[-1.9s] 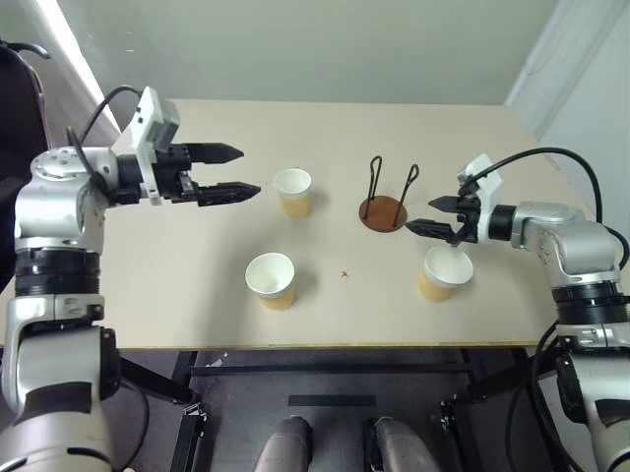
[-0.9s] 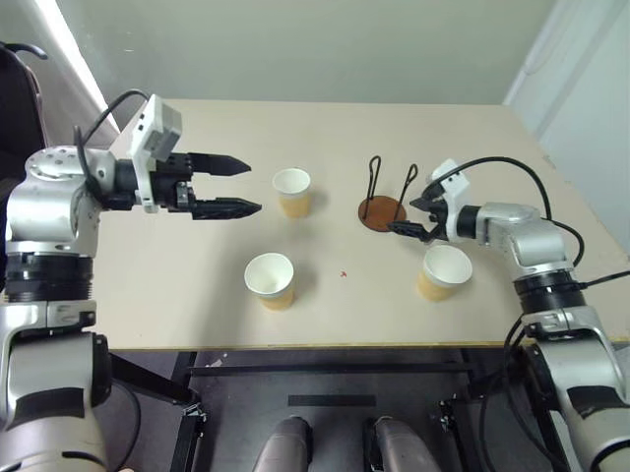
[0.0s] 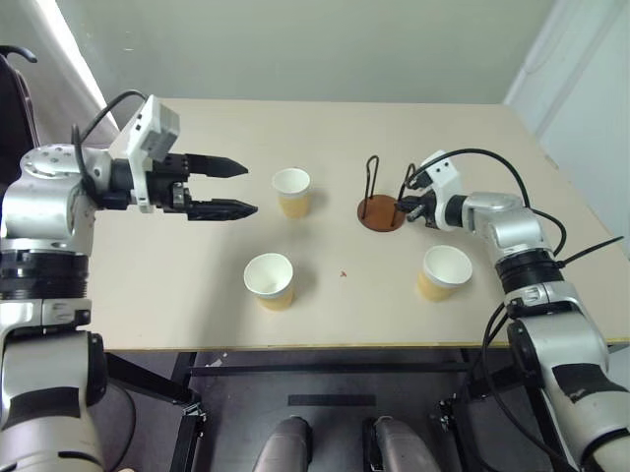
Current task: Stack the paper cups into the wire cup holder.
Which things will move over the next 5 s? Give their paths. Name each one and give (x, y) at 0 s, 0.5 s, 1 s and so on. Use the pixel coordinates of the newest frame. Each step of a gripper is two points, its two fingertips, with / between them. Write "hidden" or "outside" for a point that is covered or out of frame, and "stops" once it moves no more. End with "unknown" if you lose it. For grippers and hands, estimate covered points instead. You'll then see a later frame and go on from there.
wire cup holder with wooden base: (384, 199) (381, 202) (369, 221) (362, 235) (365, 244) stops
yellow and white paper cup: (445, 272) (445, 272) (445, 272) (445, 272) (445, 272) (445, 272) (445, 272) (445, 272) (445, 272) (445, 272) (449, 244)
left gripper: (248, 172)/(258, 209) (246, 173)/(255, 211) (257, 196)/(261, 235) (261, 204)/(262, 244) (260, 204)/(261, 243) (262, 204)/(263, 243) (267, 203)/(269, 242) (270, 198)/(273, 237) stops
right gripper: (398, 201)/(394, 206) (395, 203)/(391, 207) (388, 217)/(383, 222) (383, 228)/(378, 235) (384, 234)/(378, 247) (391, 232)/(379, 261) (402, 215)/(387, 240) (423, 209)/(410, 240) (441, 237)/(438, 276) (444, 273)/(446, 306) (453, 248)/(447, 262)

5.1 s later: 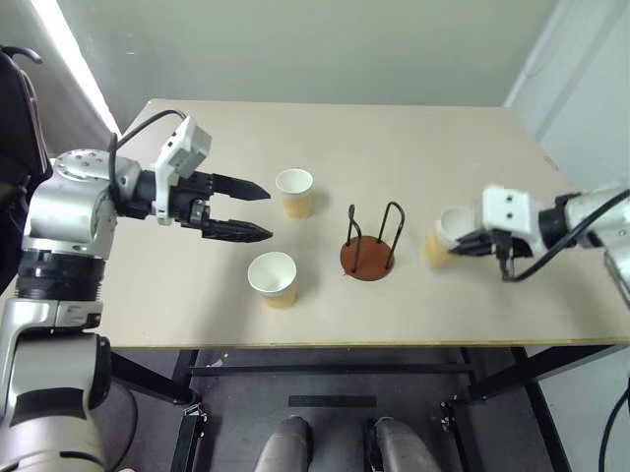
yellow and white paper cup: (450, 237) (438, 142) (409, 177) (388, 206) (372, 240) (372, 237) (372, 237) (372, 237) (375, 237) stops
left gripper: (271, 197)/(273, 235) (268, 196)/(271, 234) (268, 196)/(270, 234) (268, 196)/(270, 234) (268, 196)/(270, 234) (268, 180)/(277, 218) (260, 167)/(268, 209) (267, 173)/(274, 213) (280, 179)/(281, 214) (296, 185)/(293, 215) (298, 187)/(297, 193)
right gripper: (456, 240)/(448, 251) (443, 149)/(432, 163) (414, 184)/(405, 198) (393, 215)/(387, 227) (367, 218)/(370, 240) (368, 149)/(359, 194) (378, 136)/(367, 181) (382, 134)/(371, 183) (391, 136)/(382, 188) (402, 142)/(393, 195) (413, 146)/(403, 198)

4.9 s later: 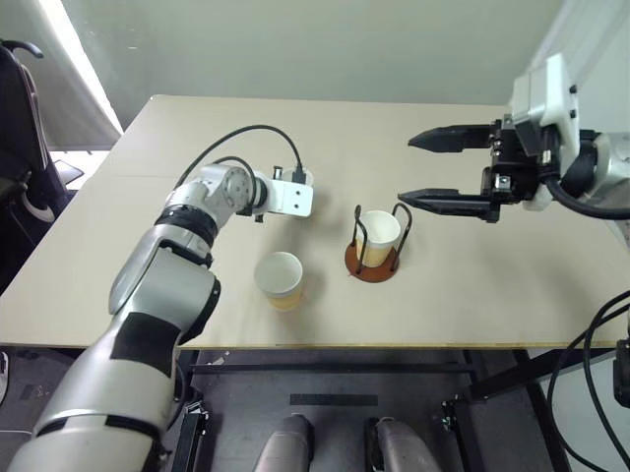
yellow and white paper cup: (297, 192) (298, 147) (331, 110) (347, 141) (367, 169) (380, 188) (383, 200) (380, 206) (387, 230) stops
left gripper: (297, 196)/(296, 202) (303, 151)/(302, 157) (323, 110)/(331, 128) (335, 138)/(344, 158) (354, 165)/(362, 184) (370, 184)/(376, 202) (374, 197)/(378, 214) (375, 198)/(374, 218) (395, 184)/(372, 230) (359, 117)/(359, 165) (283, 117)/(294, 160)
right gripper: (408, 144)/(398, 196) (433, 157)/(424, 206) (450, 170)/(445, 217) (437, 181)/(433, 226) (429, 191)/(423, 234) (441, 194)/(432, 235) (443, 194)/(433, 235) (445, 192)/(435, 235) (452, 191)/(441, 232) (431, 181)/(421, 226) (370, 203)/(369, 250)

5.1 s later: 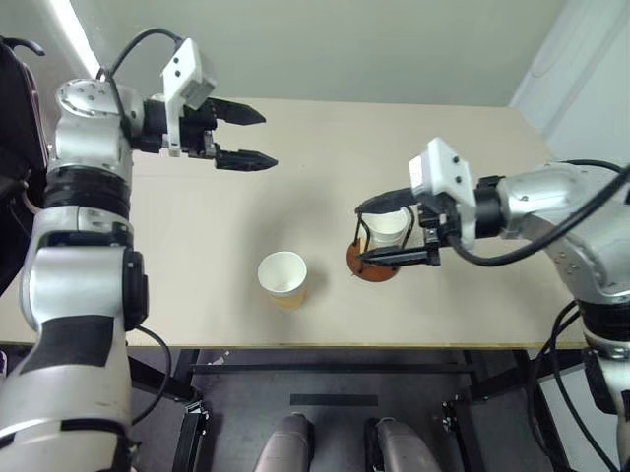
yellow and white paper cup: (285, 279) (277, 280) (277, 280) (280, 277) (294, 255) (292, 202) (323, 190) (371, 182) (380, 191) (378, 204) (377, 220)
left gripper: (266, 120)/(279, 162) (261, 123)/(272, 165) (259, 136)/(267, 178) (254, 141)/(262, 183) (254, 143)/(261, 185) (255, 153)/(258, 196) (255, 144)/(254, 191) (261, 148)/(258, 194) (265, 150)/(262, 196) (267, 150)/(264, 197) (269, 157)/(266, 203)
right gripper: (355, 209)/(357, 257) (323, 253)/(333, 294) (294, 262)/(307, 302) (284, 276)/(296, 307) (300, 263)/(296, 275) (306, 204)/(294, 222) (337, 192)/(326, 211) (378, 191)/(372, 205) (386, 201)/(383, 214) (382, 215)/(381, 227) (358, 180)/(370, 225)

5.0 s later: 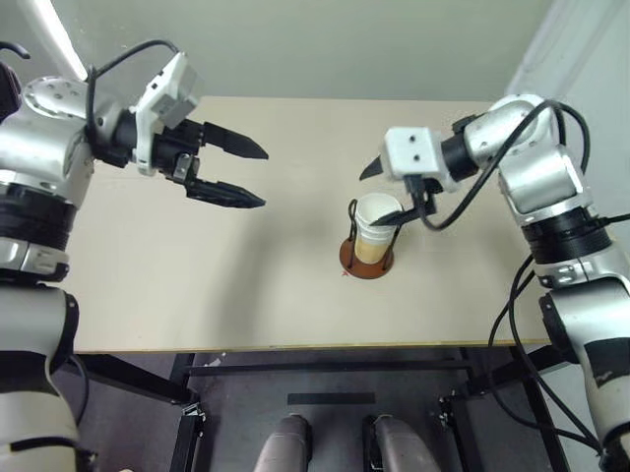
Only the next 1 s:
left gripper: (269, 157)/(266, 203) (270, 141)/(275, 181) (262, 132)/(285, 162)
right gripper: (358, 180)/(370, 225) (413, 148)/(396, 181) (450, 157)/(420, 174)

